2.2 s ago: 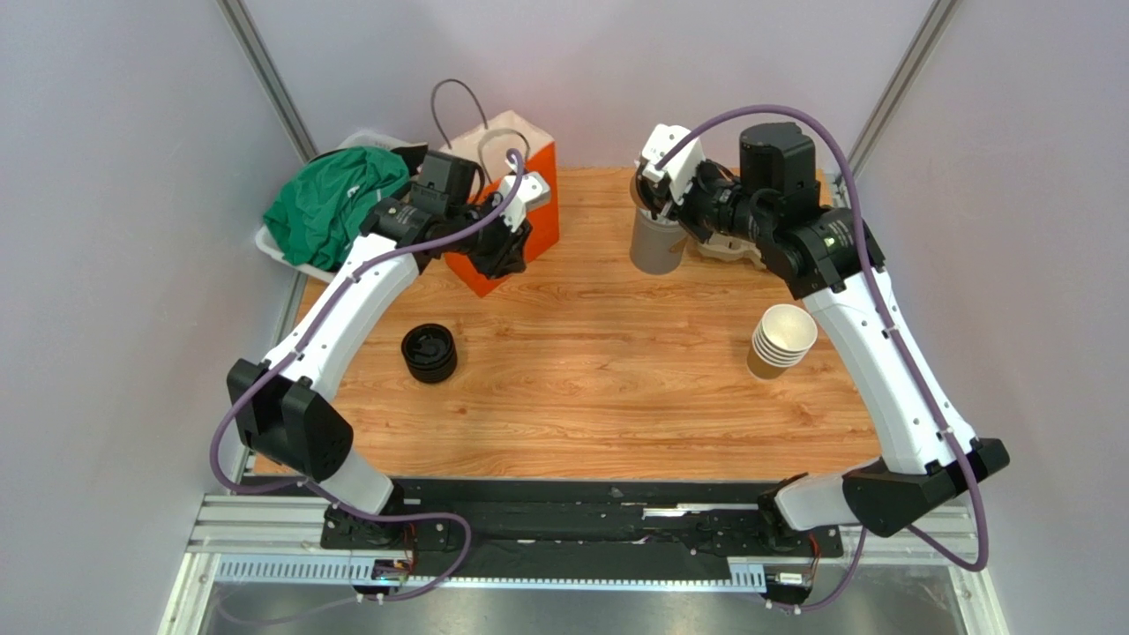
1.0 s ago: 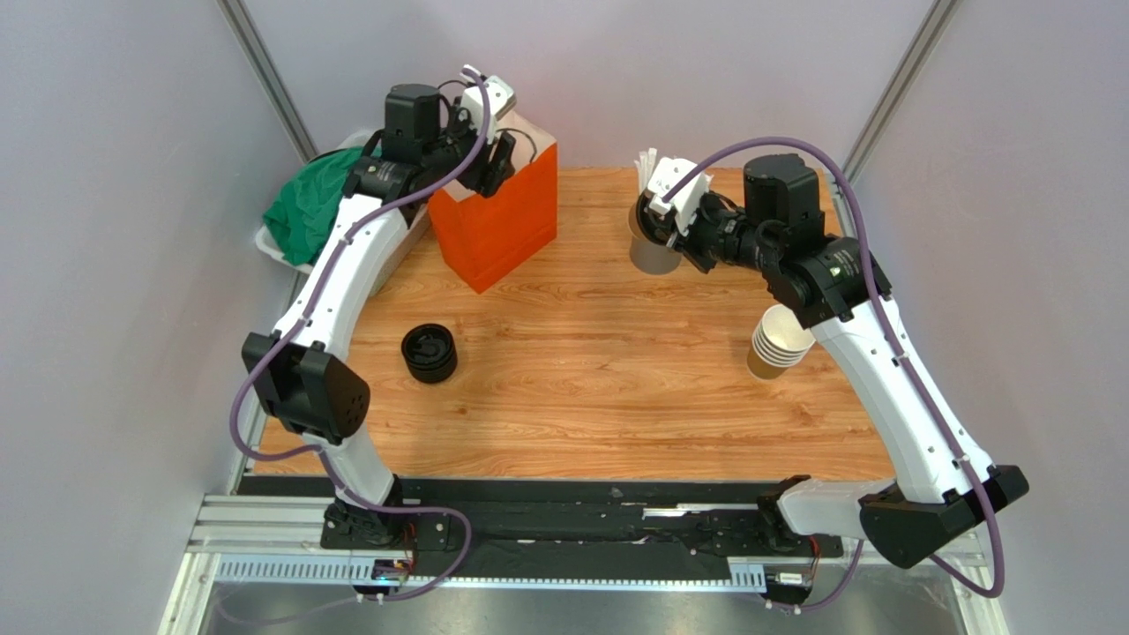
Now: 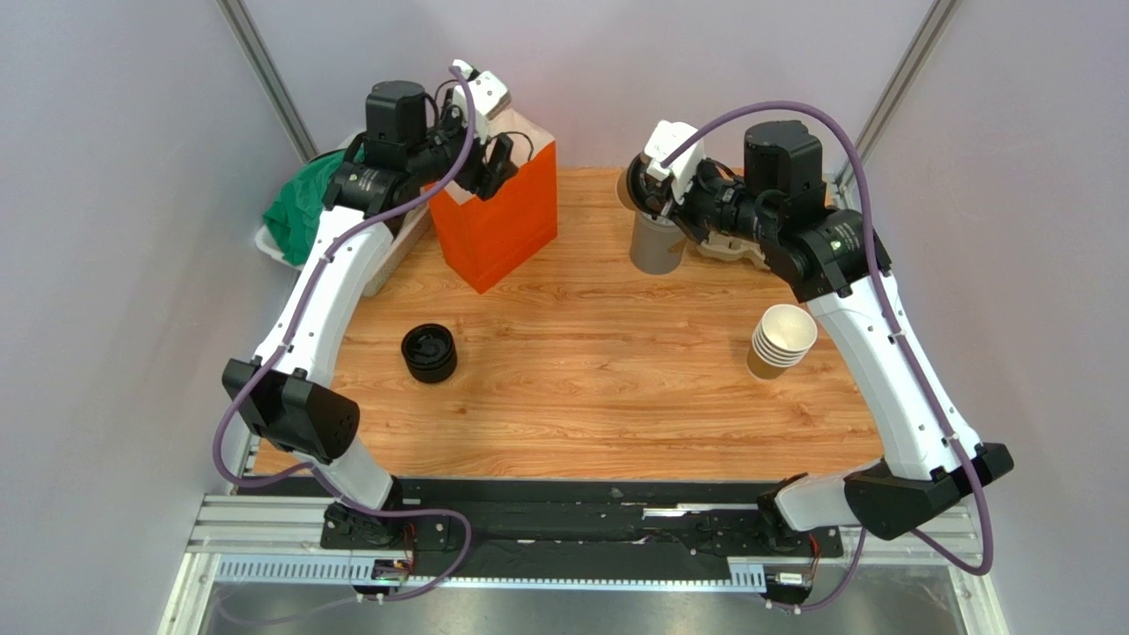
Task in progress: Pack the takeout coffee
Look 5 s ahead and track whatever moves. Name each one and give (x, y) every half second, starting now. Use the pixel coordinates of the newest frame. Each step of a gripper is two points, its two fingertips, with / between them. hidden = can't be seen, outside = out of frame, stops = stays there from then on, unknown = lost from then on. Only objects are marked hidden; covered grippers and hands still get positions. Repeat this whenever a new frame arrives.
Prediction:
orange paper bag: (496, 205) (496, 205) (496, 218) (528, 293) (562, 310) (563, 310) (563, 310) (554, 310) (554, 309) (560, 317) (562, 305)
brown coffee cup with black lid: (640, 187) (642, 192) (647, 166) (642, 161) (625, 183) (623, 183) (569, 212) (571, 270) (590, 290) (604, 302) (608, 302)
robot's left gripper: (489, 141)/(517, 168) (487, 128)/(516, 155) (519, 165)/(519, 165) (565, 244)/(565, 244) (566, 249)/(581, 279) (521, 184)/(552, 225) (497, 200)/(529, 230) (526, 214)/(526, 214) (561, 226)/(561, 226) (569, 255)/(569, 255) (556, 234)/(556, 234)
robot's right gripper: (650, 200)/(650, 199) (650, 206)/(650, 206) (653, 174)/(653, 174) (646, 170)/(647, 170) (628, 191)/(628, 191) (630, 185)/(630, 184) (577, 216)/(577, 216) (572, 275)/(572, 275) (586, 300)/(586, 300) (599, 304)/(599, 304) (603, 303)/(603, 303)

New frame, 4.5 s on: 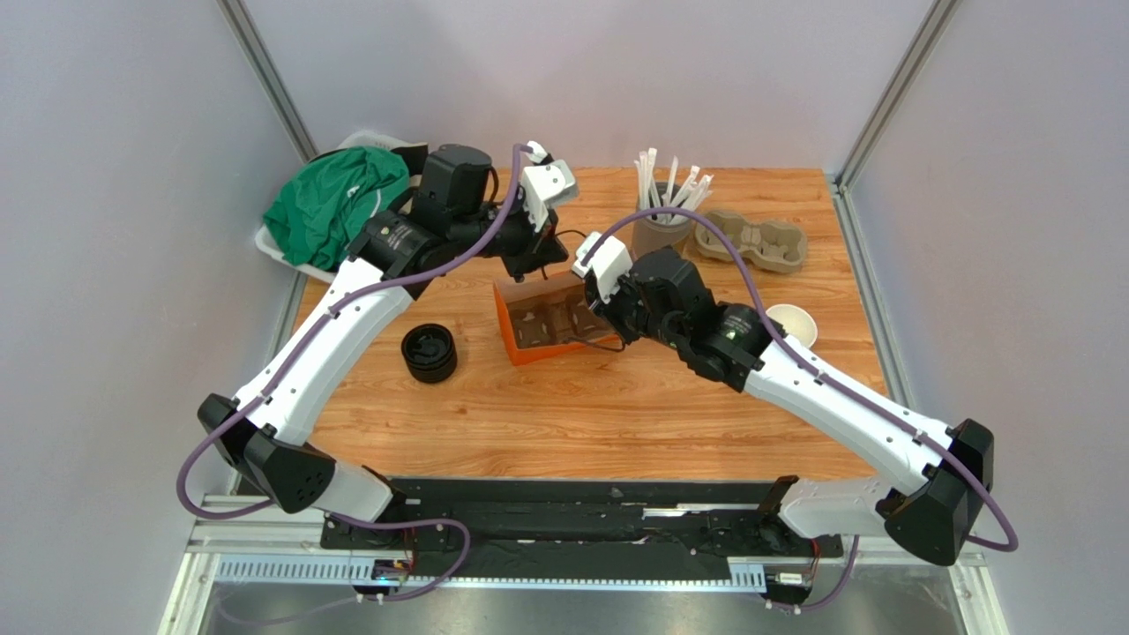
orange paper bag: (561, 317) (562, 304) (562, 303) (546, 317) (532, 317) (532, 314) (540, 310) (554, 311) (562, 321) stops
brown coffee cup with black lid: (605, 303) (608, 302) (600, 307) (587, 309) (565, 306) (559, 301) (563, 300) (580, 315) (584, 322) (584, 328) hidden
cardboard cup carrier: (558, 321) (554, 313) (549, 311) (543, 326) (533, 326) (533, 324) (540, 323) (550, 327) (555, 335) stops
robot's left gripper: (568, 256)/(568, 256) (555, 229)/(555, 229) (549, 216)/(549, 216) (524, 233)/(524, 233) (527, 234)/(527, 234) (528, 228)/(528, 228) (527, 216)/(527, 216) (529, 218)/(529, 218) (550, 251)/(550, 251) (564, 277)/(564, 277) (554, 264)/(554, 264)
robot's right gripper: (601, 304)/(601, 304) (602, 304)/(603, 304) (596, 317)/(596, 316) (588, 323)/(589, 323) (564, 307)/(564, 307) (553, 299)/(553, 299) (559, 301)/(559, 301) (580, 324)/(580, 324) (588, 330)/(588, 330) (593, 339)/(593, 339) (585, 335)/(585, 335)

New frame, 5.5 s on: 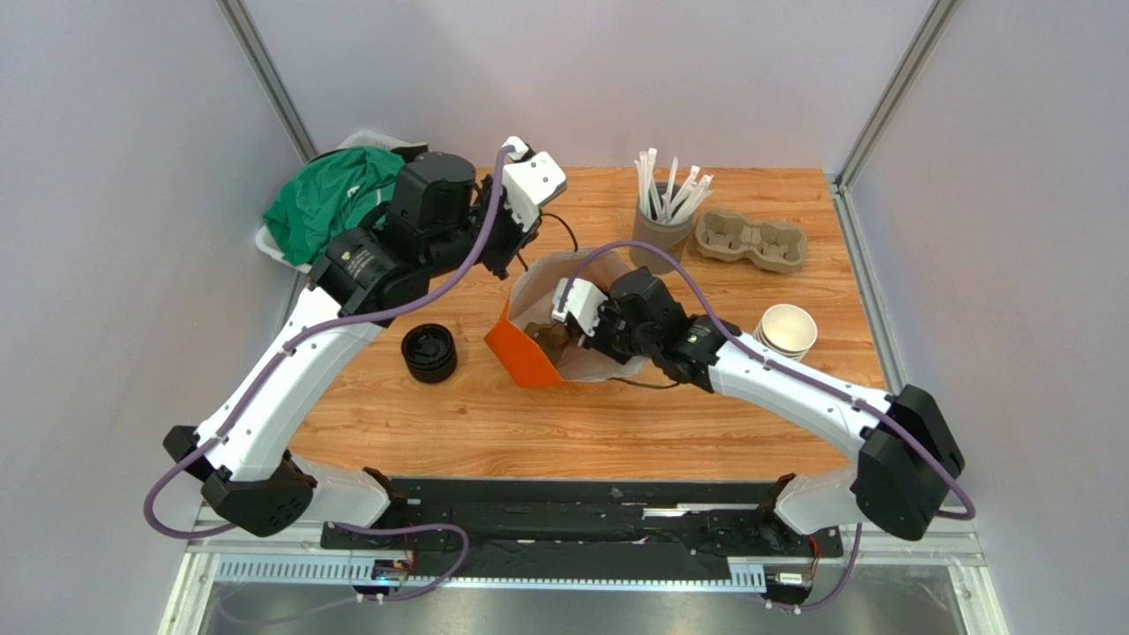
orange paper bag: (564, 319) (569, 321) (579, 329) (573, 323) (572, 301) (561, 273) (550, 253) (548, 250) (553, 247) stops
robot's left gripper: (538, 233)/(538, 233) (552, 270)/(552, 270) (557, 295)/(557, 295) (554, 281)/(554, 281) (528, 235)/(535, 248) (503, 211)/(513, 223) (479, 190)/(491, 199) (481, 192)/(492, 199) (484, 195)/(495, 202) (487, 199)/(498, 206) (486, 212)/(508, 225)
robot's right gripper: (591, 335)/(591, 334) (590, 324)/(590, 324) (595, 321)/(595, 321) (589, 317)/(589, 317) (582, 305)/(582, 305) (574, 285)/(574, 285) (564, 269)/(564, 269) (560, 271)/(562, 265) (561, 268)/(568, 247) (560, 239)/(576, 208) (568, 176)/(603, 136)

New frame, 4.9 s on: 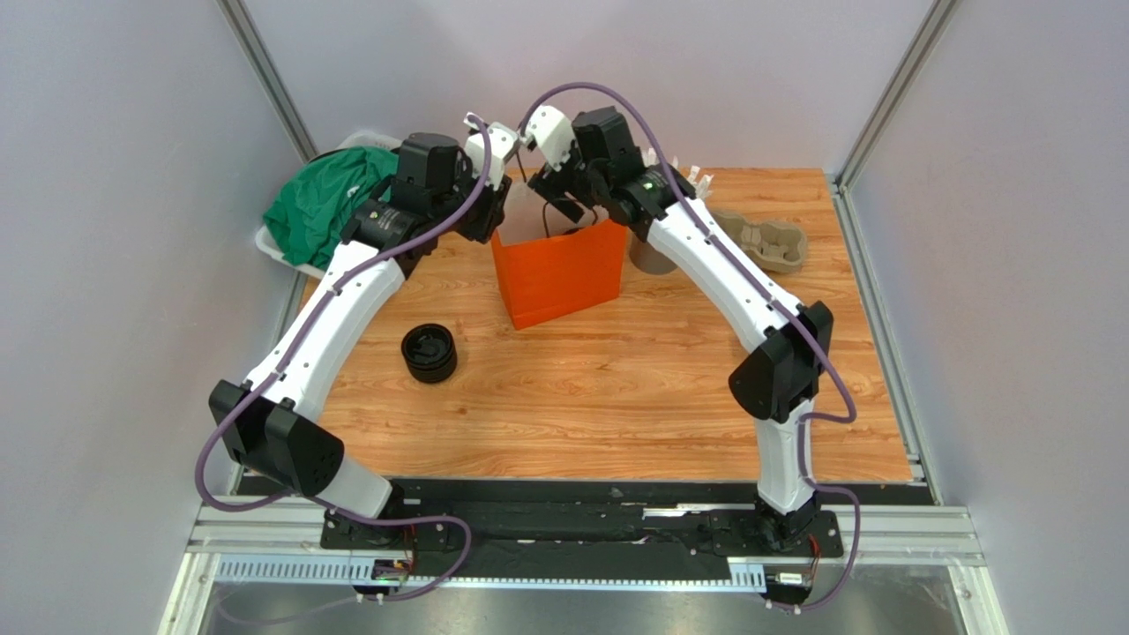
orange paper bag: (559, 247) (559, 247) (559, 247) (559, 247) (562, 250) (570, 266) (575, 286) (578, 297) (579, 308) stops
robot's left gripper: (490, 209)/(504, 217) (475, 206)/(509, 226) (461, 208)/(503, 243) (428, 227)/(472, 263) (423, 236)/(467, 269) stops
robot's right gripper: (565, 194)/(594, 156) (606, 154)/(657, 107) (594, 257)/(624, 207) (584, 238)/(602, 207) (585, 217)/(585, 217) (598, 232)/(598, 232) (601, 272)/(601, 272) (601, 277)/(601, 277) (597, 281)/(597, 281) (593, 291)/(610, 265) (636, 229)/(675, 192)

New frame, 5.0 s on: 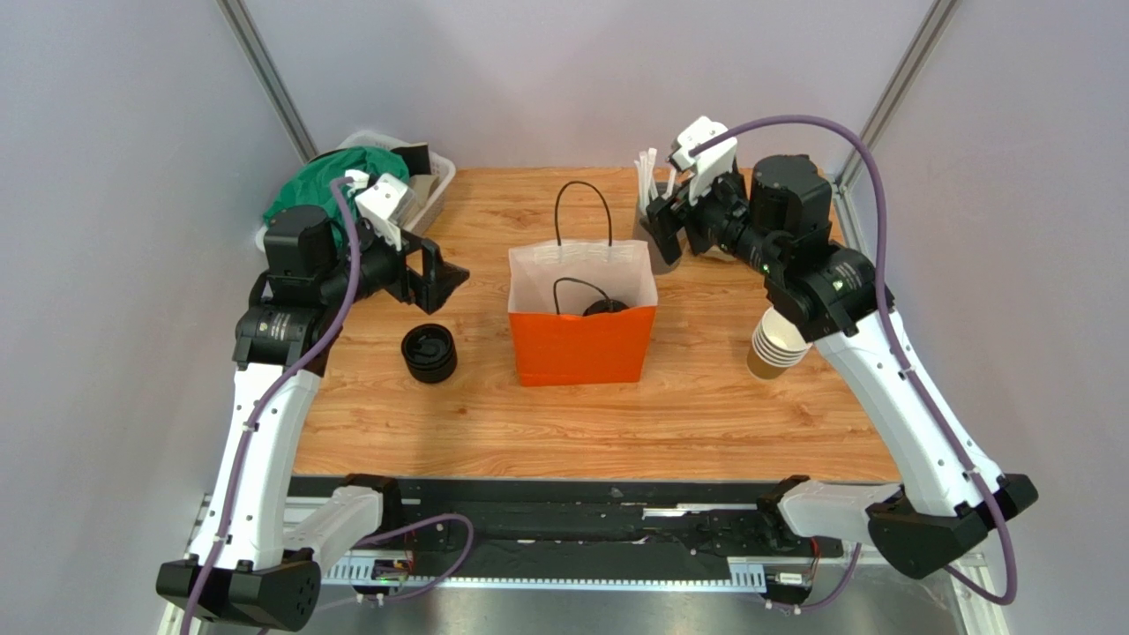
white wrapped straw: (669, 198) (669, 198) (669, 198) hidden hidden hidden hidden hidden (670, 190) (674, 175) (653, 172)
robot's right gripper: (644, 219)/(684, 184) (639, 192)/(673, 172) (648, 186)/(679, 172) (649, 202)/(677, 189) (655, 207)/(680, 196) (657, 205)/(674, 197) (662, 201)/(669, 198) (664, 200)/(666, 199) (667, 174)/(669, 173) (679, 155)/(681, 154) (680, 145)/(682, 144)

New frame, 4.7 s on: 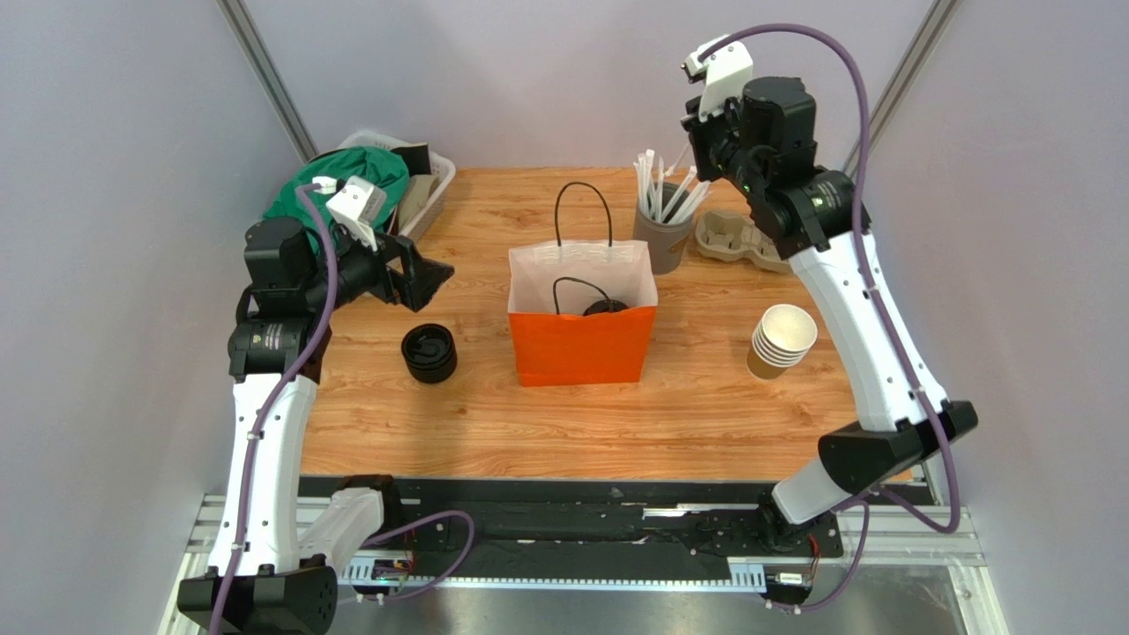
white wrapped straw: (676, 168) (641, 175) (643, 186) (628, 211) (571, 267) (543, 286) hidden hidden hidden hidden hidden
robot's left gripper: (409, 244)/(450, 266) (400, 234)/(443, 256) (384, 248)/(431, 269) (385, 258)/(432, 279) stops
robot's right gripper: (693, 136)/(695, 135) (651, 171)/(653, 169) (665, 187)/(667, 185) (650, 209)/(652, 207) (566, 268)/(567, 266) (537, 259)/(538, 257) (530, 281)/(531, 279) (534, 298)/(539, 286) (523, 291)/(534, 266) (556, 240)/(598, 182) (681, 194)/(747, 153)

